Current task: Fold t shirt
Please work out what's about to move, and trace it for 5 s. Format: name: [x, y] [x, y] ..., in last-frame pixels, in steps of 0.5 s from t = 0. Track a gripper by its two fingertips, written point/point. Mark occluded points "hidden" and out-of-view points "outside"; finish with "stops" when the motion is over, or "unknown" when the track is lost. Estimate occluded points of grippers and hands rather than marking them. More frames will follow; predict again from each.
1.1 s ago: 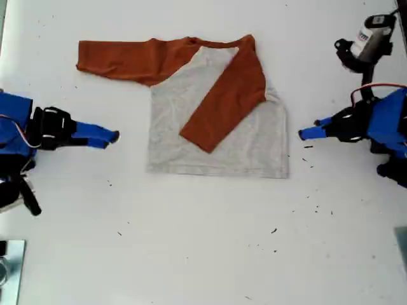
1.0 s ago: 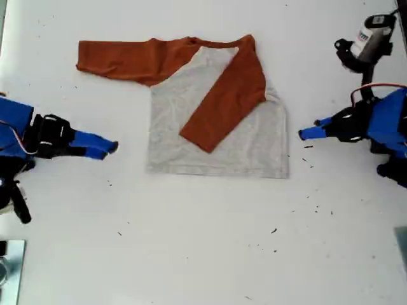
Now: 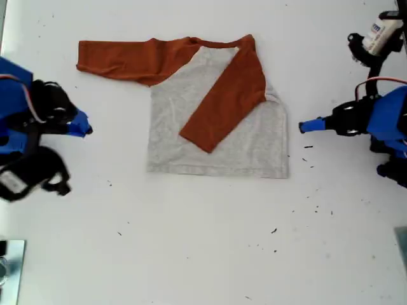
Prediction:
gray shirt with rust sleeves: [201, 105] [201, 105] [201, 105] [192, 104] [200, 103] [208, 111] stops
robot's left gripper: [89, 135]/[89, 135] [82, 82]/[105, 66] [83, 75]/[104, 60] [79, 69]/[80, 68] [121, 35]/[122, 34] [208, 110]/[225, 113] [165, 130]/[179, 133] [107, 145]/[107, 145] [101, 148]/[101, 148] [131, 157]/[152, 158] [141, 163]/[147, 163]
robot's right gripper: [318, 124]/[307, 126] [318, 124]/[307, 126] [318, 124]/[307, 126] [317, 125]/[306, 127] [317, 125]/[306, 127] [317, 125]/[306, 127] [318, 125]/[306, 126] [317, 128]/[312, 127] [324, 124]/[320, 123] [302, 142]/[275, 142] [285, 156]/[271, 156]

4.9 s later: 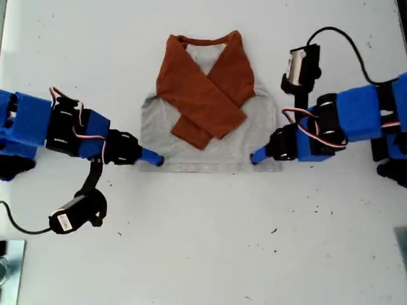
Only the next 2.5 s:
gray shirt with rust sleeves: [209, 112] [211, 118] [212, 165] [208, 120] [207, 105] [207, 105]
robot's left gripper: [139, 164]/[157, 165] [157, 175]/[157, 175] [146, 231]/[146, 231] [147, 105]/[150, 104] [121, 115]/[131, 111] [102, 168]/[103, 168]
robot's right gripper: [286, 154]/[263, 155] [275, 161]/[273, 161] [289, 200]/[286, 201] [270, 69]/[262, 66] [313, 121]/[292, 115] [315, 151]/[311, 151]

